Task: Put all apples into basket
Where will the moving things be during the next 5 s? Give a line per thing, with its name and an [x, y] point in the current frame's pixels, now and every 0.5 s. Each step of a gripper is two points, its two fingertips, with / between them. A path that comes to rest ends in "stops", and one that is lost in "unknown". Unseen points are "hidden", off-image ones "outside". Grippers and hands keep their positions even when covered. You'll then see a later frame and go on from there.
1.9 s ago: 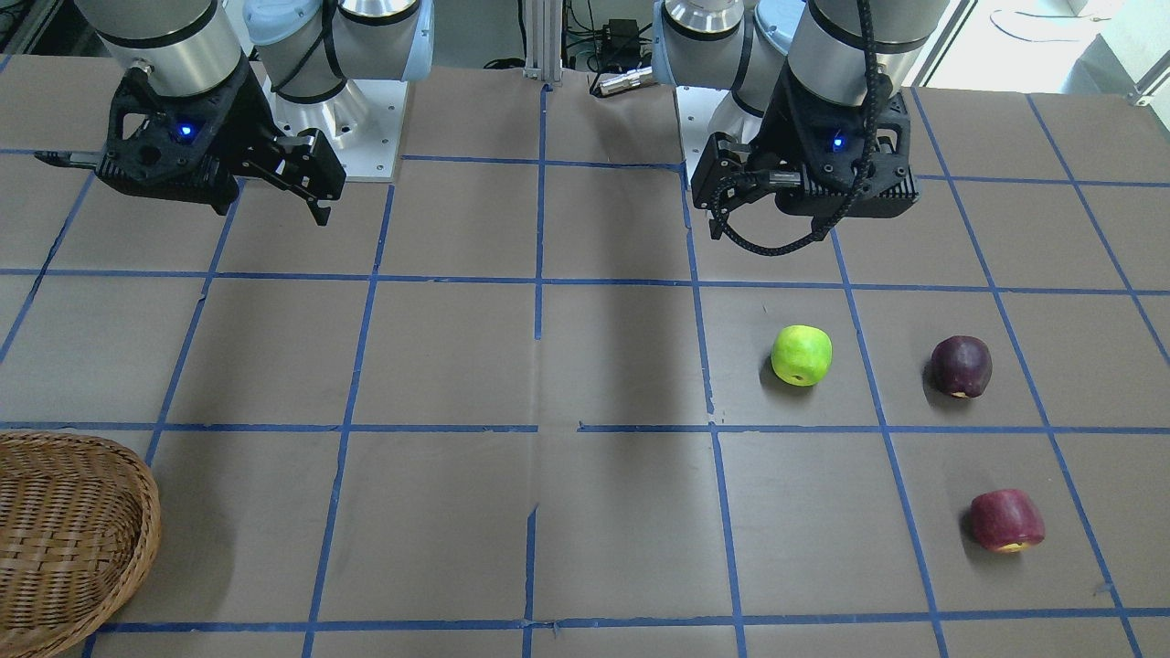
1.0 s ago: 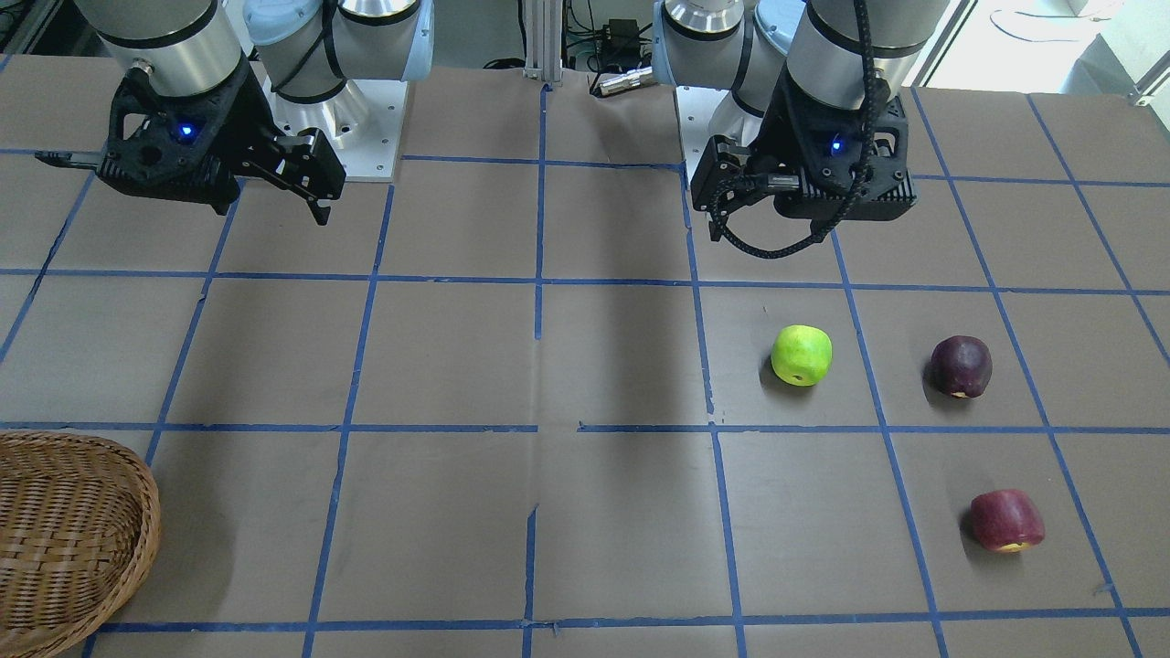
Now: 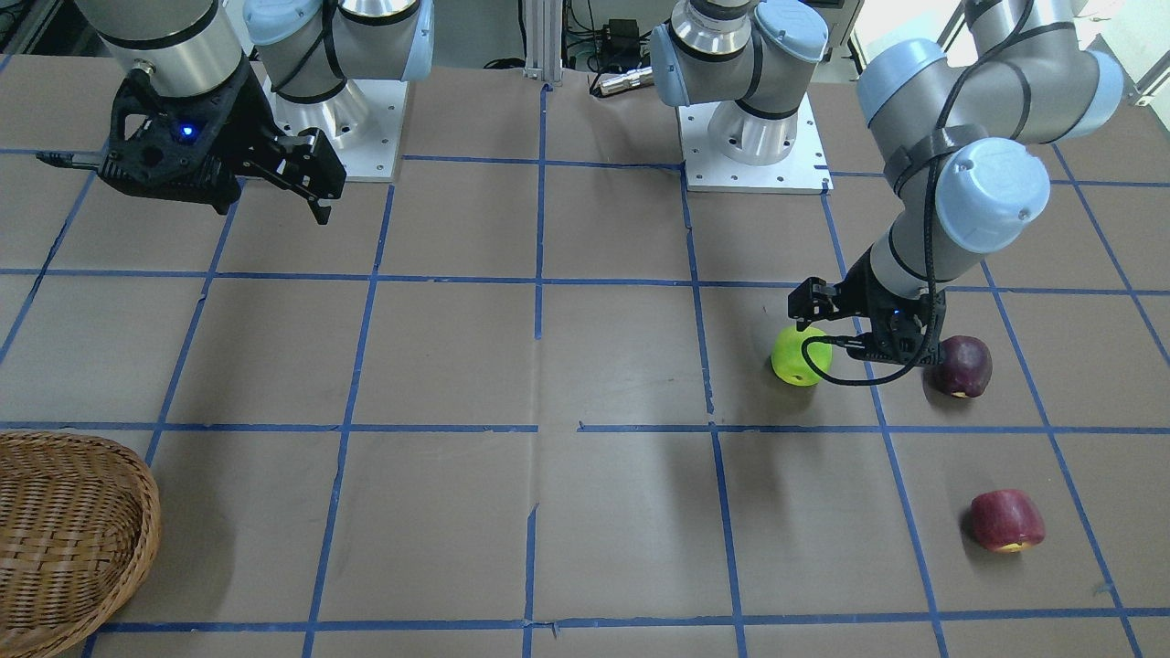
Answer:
green apple: [801, 355] [801, 355] [801, 355] [748, 365] [650, 383] [552, 402] [534, 408] stops
robot's left gripper: [868, 332]/[800, 325] [842, 356]/[780, 350] [832, 363]/[778, 358] [795, 374]/[739, 377] [643, 384]/[584, 393] [572, 398]/[514, 408] [570, 401]/[504, 409] [646, 383]/[575, 389] [848, 356]/[775, 351] [992, 345]/[921, 332] [1012, 355]/[947, 343]
robot's right gripper: [323, 218]/[233, 209] [323, 218]/[233, 209] [324, 218]/[234, 209] [322, 220]/[232, 211] [317, 224]/[226, 214] [321, 236]/[232, 227] [328, 284]/[241, 276] [341, 330]/[255, 322] [431, 379]/[349, 377] [534, 406]/[462, 405] [553, 413]/[485, 412]

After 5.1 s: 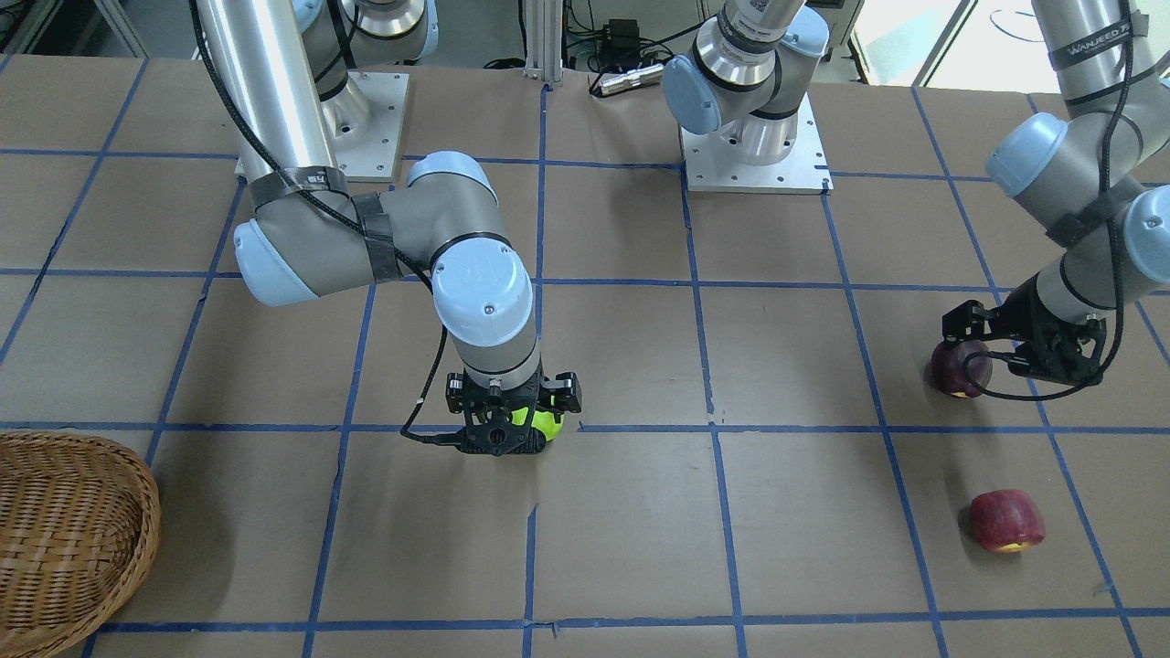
green apple: [534, 411] [534, 411] [534, 411] [534, 407] [366, 431] [134, 466] hidden hidden hidden hidden hidden
dark purple apple: [960, 366] [960, 366] [960, 366] [960, 366] [890, 376] [794, 391] [658, 399] [547, 403] [539, 410] stops
robot's left gripper: [1011, 356]/[946, 344] [993, 364]/[932, 353] [984, 371]/[924, 359] [979, 376]/[925, 366] [958, 386]/[907, 377] [831, 398]/[777, 396] [656, 393]/[602, 399] [575, 401]/[522, 407] [579, 406]/[513, 412] [691, 412]/[621, 418] [902, 410]/[829, 404]
robot's right gripper: [553, 413]/[485, 412] [560, 414]/[494, 414] [565, 412]/[501, 412] [566, 412]/[509, 411] [440, 444]/[377, 430] [148, 483]/[77, 468] outside outside outside outside [50, 457]/outside

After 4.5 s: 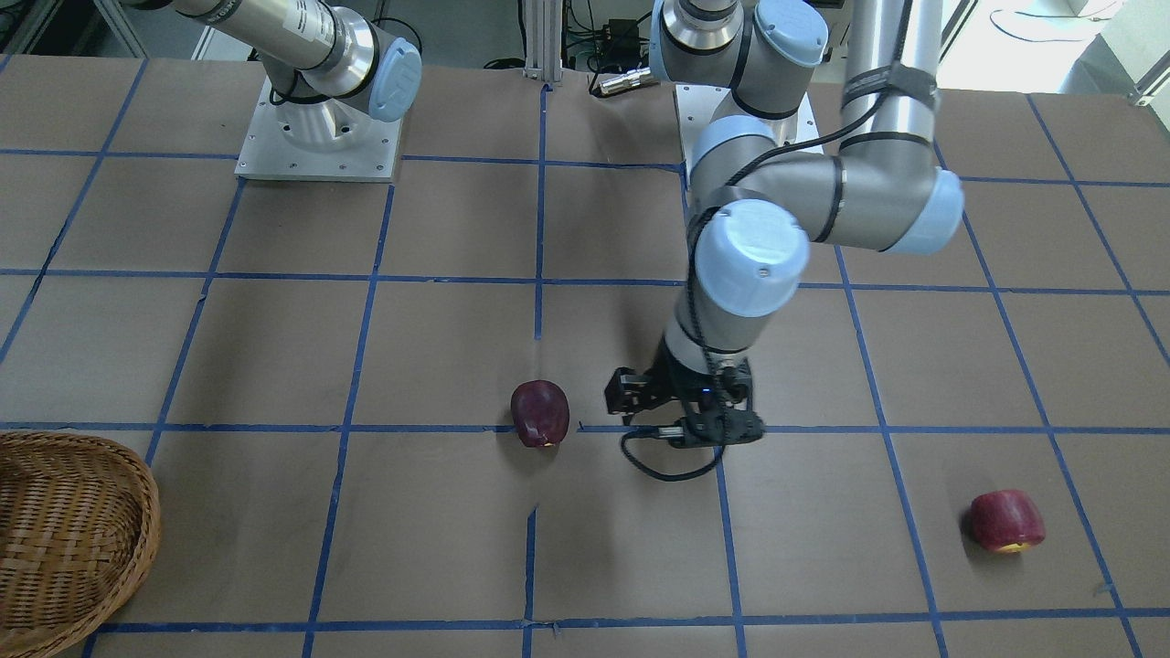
dark purple apple: [537, 413] [537, 413] [537, 413] [537, 413] [537, 413] [537, 413] [537, 413] [531, 421] [318, 448] [81, 477] [37, 497]
red apple: [1005, 521] [1005, 521] [1005, 521] [1005, 521] [1005, 521] [997, 522] [987, 523] [916, 503] [760, 455] [593, 405] [562, 397]
robot's left gripper: [694, 412]/[624, 418] [906, 410]/[832, 404] [1015, 440]/[941, 430] [1050, 490]/[976, 479] [1035, 507]/[966, 495] [1034, 519]/[968, 506] [1012, 519]/[958, 508] [945, 500]/[892, 491] [808, 460]/[752, 463] [634, 400]/[577, 406] [561, 383]/[508, 389]
robot's right gripper: outside [53, 456]/outside [310, 421]/[223, 442] [503, 410]/[427, 427] [559, 414]/[490, 425] [564, 413]/[498, 419] [563, 409]/[499, 414] [561, 416]/[504, 419] [450, 441]/[389, 434] [159, 472]/[87, 465] [7, 519]/outside

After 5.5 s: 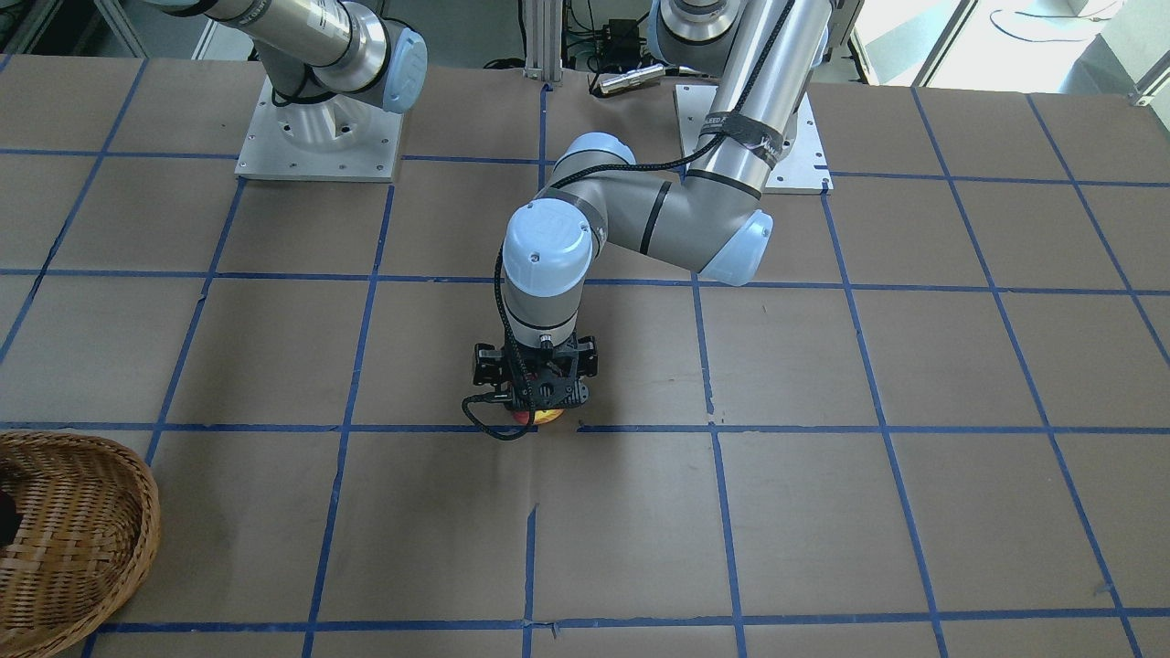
dark purple apple: [0, 515] [0, 525] [0, 535] [0, 545] stops
red apple: [536, 391] [536, 391] [536, 391] [536, 391] [536, 391] [536, 391] [536, 391] [535, 392] [534, 397] [532, 402] [351, 473]
robot's left gripper: [565, 384]/[500, 389] [592, 348]/[522, 352] [669, 256]/[592, 253] [754, 228]/[670, 221] [846, 242]/[760, 235] [845, 231]/[761, 227] [837, 227]/[754, 223] [838, 223]/[755, 219] stops
robot's right gripper: [8, 532]/outside [27, 538]/outside [23, 533]/outside [123, 477]/[27, 477] [393, 433]/[308, 448] [531, 403]/[459, 428] [560, 396]/[497, 422] [568, 388]/[507, 412] [562, 381]/[504, 403] [550, 401]/[500, 420] [402, 462]/[336, 471]

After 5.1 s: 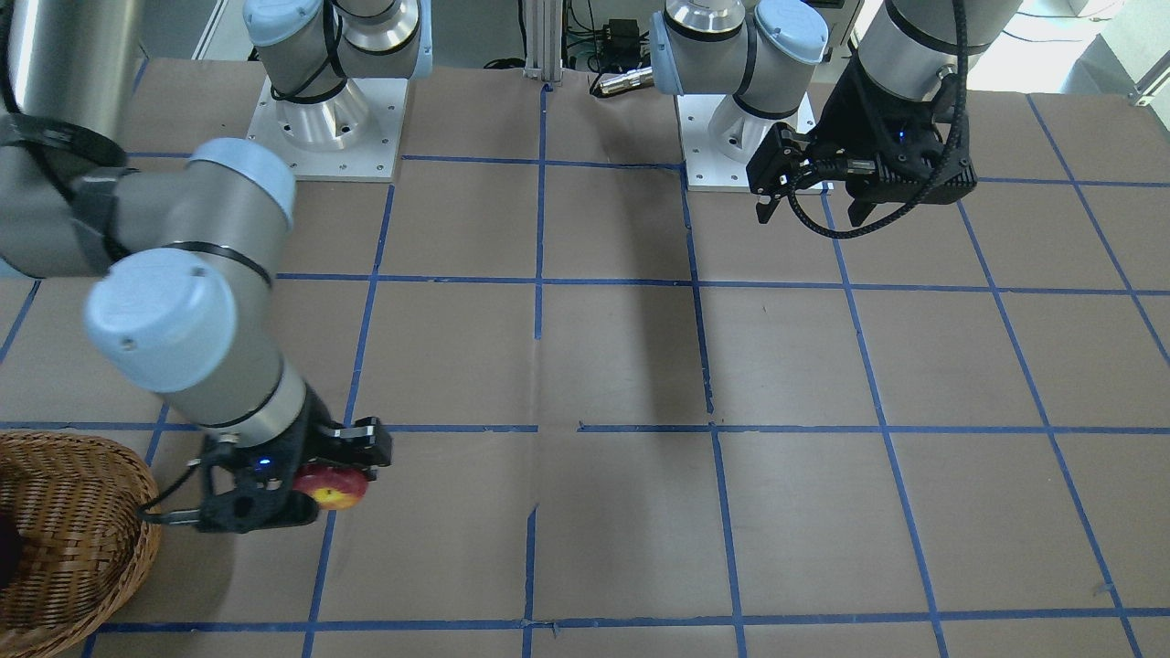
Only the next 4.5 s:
red apple: [331, 481] [159, 525] [45, 560] [32, 578] [19, 597] stops
robot's left gripper: [849, 221]/[765, 218] [871, 228]/[785, 229] [874, 223]/[788, 225] [888, 223]/[799, 225] [890, 216]/[801, 218] [901, 204]/[810, 208] [908, 219]/[818, 226] [886, 238]/[798, 242] [851, 241]/[764, 239] [828, 225]/[740, 221]
robot's right gripper: [378, 468]/[310, 475] [172, 521]/[90, 527] [58, 558]/outside [75, 559]/[4, 562] [71, 536]/outside [143, 434]/[48, 436] [277, 311]/[187, 309] [327, 230]/[238, 228] [322, 217]/[233, 215] [321, 218]/[232, 216]

